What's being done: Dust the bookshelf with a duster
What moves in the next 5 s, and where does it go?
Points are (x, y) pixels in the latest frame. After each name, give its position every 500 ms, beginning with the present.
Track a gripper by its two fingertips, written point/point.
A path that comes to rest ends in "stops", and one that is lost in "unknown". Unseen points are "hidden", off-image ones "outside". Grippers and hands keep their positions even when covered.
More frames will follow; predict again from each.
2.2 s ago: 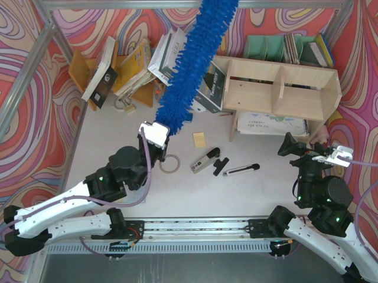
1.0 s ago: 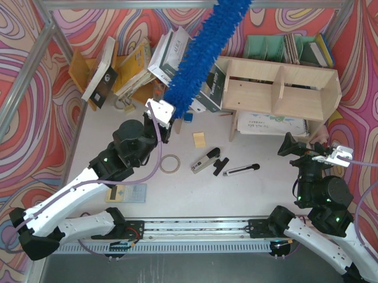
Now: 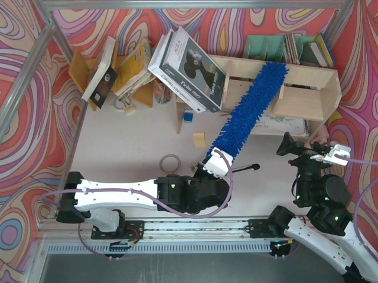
blue fluffy duster: (245, 119) (232, 124) (228, 125) (227, 124) (238, 126) (255, 122) (268, 137) (270, 143) (274, 132) (277, 136) (275, 140)
robot's left gripper: (208, 171)/(214, 174) (200, 176)/(206, 179) (203, 170)/(210, 172) (199, 173)/(205, 176) (206, 175)/(212, 179) (214, 172)/(220, 176) (223, 182)/(228, 187) (225, 173)/(230, 178) (236, 170)/(240, 175) (238, 174)/(243, 179) (230, 176)/(235, 181)
robot's right gripper: (288, 133)/(314, 140) (288, 133)/(314, 140) (289, 133)/(314, 140) (289, 133)/(315, 140) (290, 133)/(315, 141) (297, 129)/(321, 137) (299, 116)/(324, 126) (293, 109)/(319, 120) (290, 110)/(319, 118) (291, 113)/(320, 121) (291, 114)/(320, 122)

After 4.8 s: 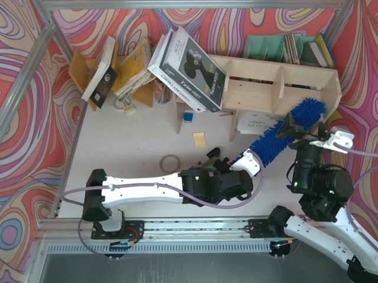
blue fluffy duster: (273, 143) (278, 134) (282, 126) (282, 132) (281, 136) (280, 129) (278, 129) (277, 129) (275, 129) (278, 127) (281, 125)
robot's left gripper: (229, 179)/(233, 184) (237, 167)/(242, 172) (242, 165)/(247, 169) (238, 163)/(243, 168) (237, 177)/(242, 182) (232, 172)/(237, 177) (236, 174)/(241, 179) (241, 171)/(247, 175) (240, 178)/(246, 181) (249, 178)/(255, 181) (241, 178)/(247, 181)
robot's right gripper: (291, 113)/(319, 121) (297, 114)/(325, 123) (302, 117)/(329, 126) (302, 117)/(329, 126) (302, 117)/(329, 126) (302, 117)/(329, 126) (301, 117)/(329, 126) (300, 116)/(327, 126) stops

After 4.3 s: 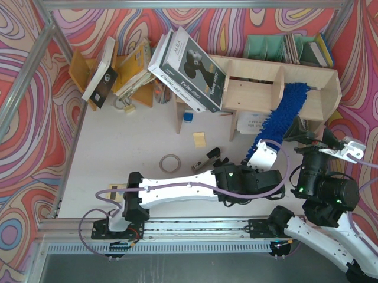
blue fluffy duster: (276, 129) (280, 126) (283, 123) (287, 120) (283, 119) (280, 124) (275, 130) (277, 131) (284, 140) (268, 155) (257, 152)
robot's left gripper: (245, 179)/(251, 182) (247, 179)/(253, 182) (245, 174)/(251, 177) (253, 167)/(259, 171) (248, 169)/(254, 173) (249, 176)/(255, 180) (238, 178)/(244, 182) (241, 178)/(247, 182) (250, 183)/(255, 188) (219, 192)/(224, 197) (209, 190)/(213, 195)

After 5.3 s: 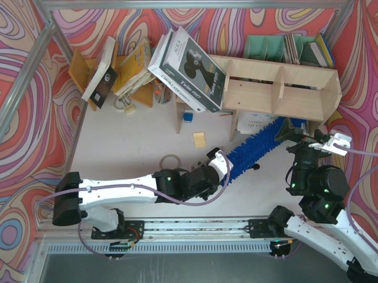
blue fluffy duster: (253, 149) (243, 142) (234, 136) (233, 134) (236, 134) (238, 134) (251, 136) (265, 144) (267, 147) (265, 147) (266, 150)
robot's left gripper: (211, 182)/(215, 186) (214, 171)/(219, 175) (206, 170)/(211, 173) (221, 168)/(226, 171) (235, 171)/(239, 175) (212, 167)/(217, 170) (222, 166)/(227, 170) (236, 173)/(241, 177) (233, 176)/(237, 180) (231, 176)/(236, 180) (230, 179)/(234, 183)
robot's right gripper: (289, 118)/(315, 127) (289, 120)/(315, 130) (292, 122)/(317, 132) (289, 122)/(314, 132) (290, 122)/(315, 132) (289, 122)/(314, 132) (289, 122)/(314, 132) (289, 121)/(314, 132) (287, 121)/(312, 132) (290, 124)/(314, 135) (296, 122)/(320, 134)

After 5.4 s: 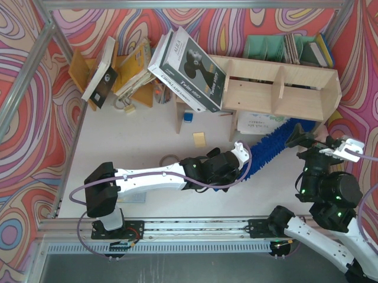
blue fluffy duster: (266, 150) (267, 151) (265, 153) (264, 150) (246, 138) (249, 139) (244, 137) (237, 130) (243, 127) (248, 125) (247, 125)
robot's left gripper: (230, 179)/(234, 183) (229, 180)/(233, 185) (227, 181)/(231, 186) (226, 177)/(230, 181) (212, 163)/(217, 167) (226, 168)/(231, 172) (220, 166)/(225, 169) (221, 163)/(227, 165) (243, 168)/(249, 170) (236, 165)/(242, 165) (241, 164)/(247, 165)
robot's right gripper: (299, 124)/(327, 134) (289, 124)/(316, 132) stops

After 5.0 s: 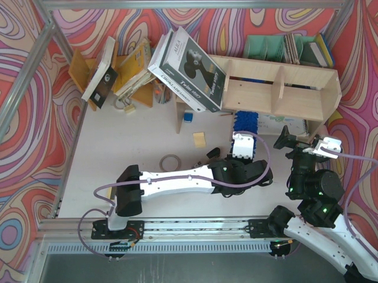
blue fluffy duster: (245, 125) (247, 126) (245, 126) (243, 127) (243, 128) (243, 127) (246, 131) (250, 140) (257, 149) (259, 161) (253, 169)
robot's left gripper: (239, 164)/(246, 165) (244, 166)/(250, 167) (235, 165)/(241, 166) (237, 167)/(243, 167) (236, 165)/(242, 165) (235, 165)/(241, 165) (228, 167)/(234, 169) (221, 170)/(226, 173) (226, 177)/(231, 181) (221, 185)/(225, 190) (214, 190)/(217, 195)

